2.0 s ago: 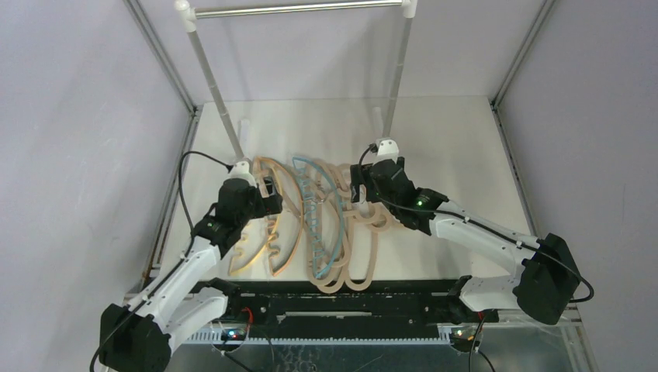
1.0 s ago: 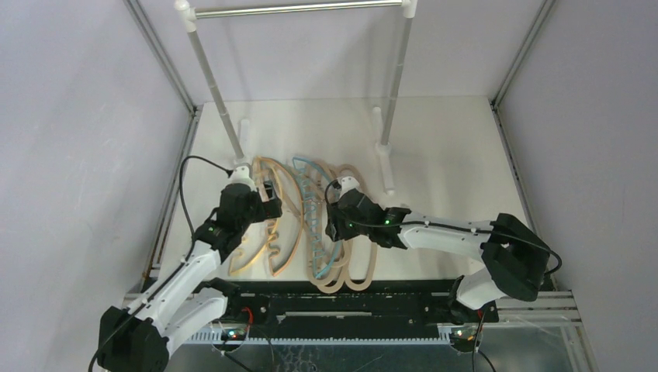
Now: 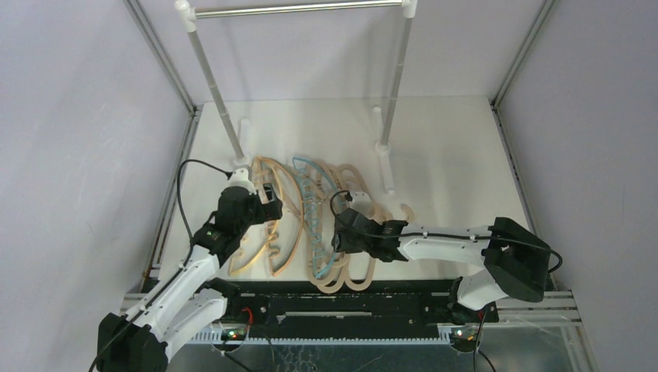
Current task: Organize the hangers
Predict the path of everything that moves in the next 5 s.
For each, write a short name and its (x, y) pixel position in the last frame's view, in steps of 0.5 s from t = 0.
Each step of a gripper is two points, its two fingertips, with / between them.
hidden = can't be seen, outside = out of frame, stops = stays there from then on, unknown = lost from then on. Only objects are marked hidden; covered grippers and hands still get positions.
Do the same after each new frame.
blue hanger: (323, 215) (323, 215) (310, 208) (317, 170) (343, 71) (342, 53) (350, 43) (360, 50) (366, 64) (362, 73) (365, 72)
orange hanger: (284, 215) (284, 215) (265, 230) stops
green hanger: (319, 218) (319, 218) (283, 216) stops
robot's left gripper: (253, 206)/(280, 202) (256, 209)/(282, 206) (256, 210)/(282, 206) (256, 211)/(282, 208) (259, 211)/(285, 208) (262, 212)/(287, 209) (262, 210)/(288, 207) (263, 210)/(289, 208) (262, 213)/(288, 211) (255, 209)/(283, 205) (267, 217)/(285, 216)
robot's right gripper: (332, 243)/(345, 242) (328, 247)/(341, 246) (338, 247)/(338, 247) (354, 211)/(354, 211) (384, 123)/(384, 123) (382, 95)/(382, 95) (382, 80)/(382, 80) (370, 82)/(387, 81) (368, 112)/(397, 108) (365, 157)/(403, 148) (345, 222)/(374, 209)

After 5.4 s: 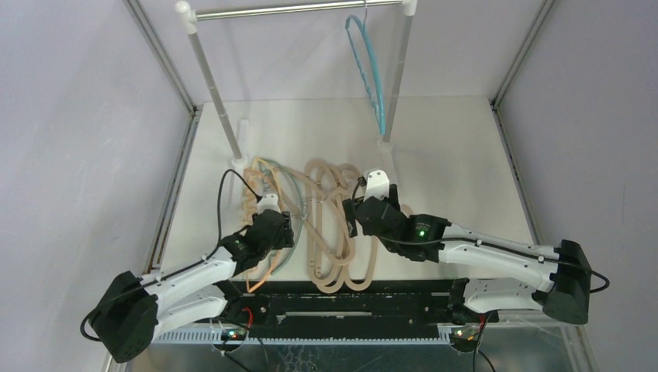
blue hanger: (368, 72) (369, 63) (373, 64) (373, 64) (372, 63) (374, 61) (375, 59) (372, 60) (373, 61) (370, 67) (363, 67)
orange hanger: (265, 230) (265, 230) (266, 222) (272, 161) (278, 90) (282, 77) (284, 69) (296, 71) (289, 68) stops
robot's left gripper: (275, 233)/(292, 232) (282, 234)/(291, 234) (285, 227)/(285, 227) (289, 170)/(289, 170) (298, 92)/(298, 92) (289, 54)/(289, 54) (295, 53)/(295, 53) (277, 76)/(294, 63) (263, 153)/(287, 150) (274, 210)/(298, 207) (267, 230)/(283, 227)
robot's right gripper: (349, 216)/(379, 206) (359, 215)/(389, 207) (365, 213)/(394, 206) (375, 204)/(405, 200) (394, 201)/(425, 198) (395, 199)/(426, 198) (394, 200)/(425, 199) (392, 201)/(424, 200) (387, 204)/(419, 202) (380, 208)/(412, 205) (381, 212)/(413, 208)

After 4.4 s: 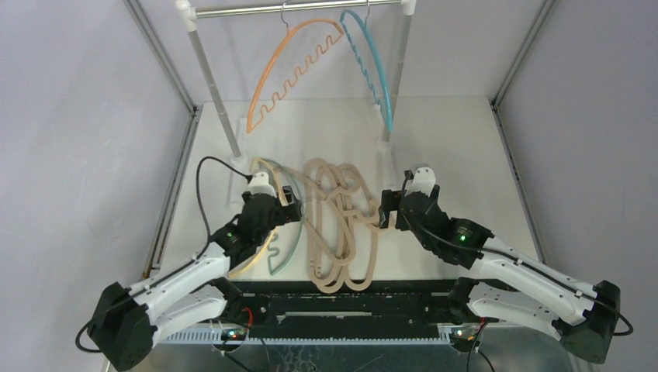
blue hanger: (371, 67) (364, 67) (358, 64) (339, 63) (324, 64) (337, 62) (343, 69) (343, 69) (352, 70) stops
orange hanger: (290, 68) (291, 65) (290, 65) (279, 67) (267, 72) (276, 67) stops
yellow hanger: (258, 218) (258, 218) (258, 218) (254, 224) (258, 219) (284, 205) (291, 190) (301, 174) (315, 155) (328, 143) (320, 126)
metal clothes rack with white joints: (304, 85) (304, 85) (304, 85) (290, 87) (283, 88) stops
robot's left gripper: (273, 205)/(299, 202) (271, 227)/(286, 225) (263, 235)/(276, 232) (273, 235)/(273, 235) (280, 223)/(280, 223) (299, 211)/(299, 211) (305, 198)/(305, 198) (307, 184)/(307, 184) (313, 163)/(313, 163) (327, 148)/(327, 148) (321, 137)/(321, 137)

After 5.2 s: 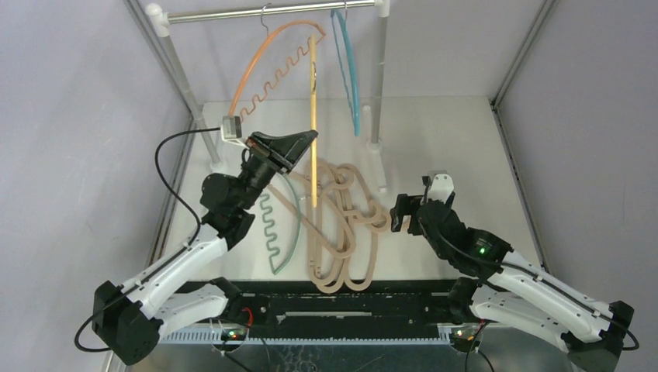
yellow hanger: (314, 119) (312, 97) (320, 80) (320, 77) (317, 73) (321, 92) (331, 129) (338, 155) stops
robot's left gripper: (315, 130)/(315, 130) (313, 104)/(313, 104) (320, 72)/(320, 72) (322, 67)/(322, 67) (316, 60)/(316, 60) (308, 71)/(310, 61) (301, 75)/(305, 67) (314, 142)/(328, 143) (329, 193)/(338, 196) (327, 184)/(335, 188) (322, 181)/(338, 190)

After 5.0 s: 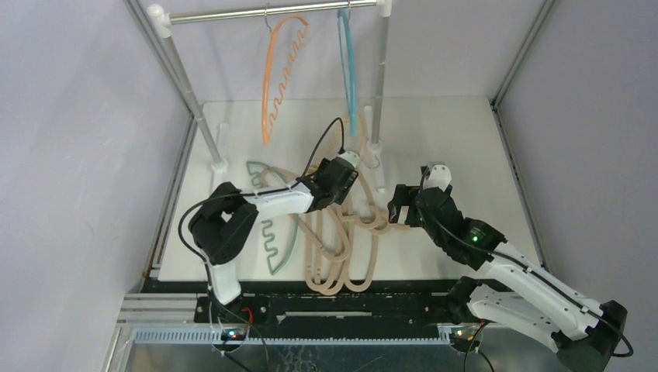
blue hanger: (349, 68) (354, 64) (357, 59) (357, 59) (359, 61) (363, 62) (361, 63) (357, 65) (355, 66) stops
yellow hanger: (338, 155) (338, 155) (338, 155) (338, 155) (338, 155) (338, 155) (337, 154) (335, 152) (333, 151) (318, 155) (338, 169)
robot's left gripper: (322, 182)/(338, 190) (325, 183)/(334, 188) (328, 185)/(333, 188) (331, 171)/(338, 175) (329, 169)/(336, 174) (330, 176)/(338, 181) (331, 172)/(339, 178) (326, 167)/(339, 177) (322, 168)/(332, 174) (327, 179)/(327, 179) (343, 188)/(343, 188)

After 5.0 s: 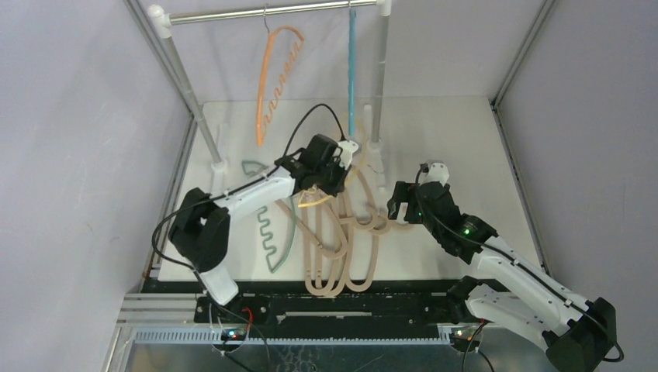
blue hanger: (352, 68) (347, 65) (344, 66) (343, 64) (339, 64) (338, 64) (339, 64) (339, 64) (339, 64) (341, 62) (345, 65)
yellow hanger: (338, 169) (334, 194) (319, 180) (309, 177) (297, 180) (272, 186) (265, 181) (251, 150) (253, 102) (248, 73) (242, 64)
robot's left gripper: (343, 189)/(343, 189) (338, 226)/(338, 226) (324, 210)/(324, 210) (314, 206)/(314, 206) (309, 208)/(309, 208) (285, 211)/(285, 211) (282, 214)/(282, 214) (274, 182)/(274, 182) (269, 127)/(269, 127) (260, 96)/(260, 96) (252, 82)/(252, 82)

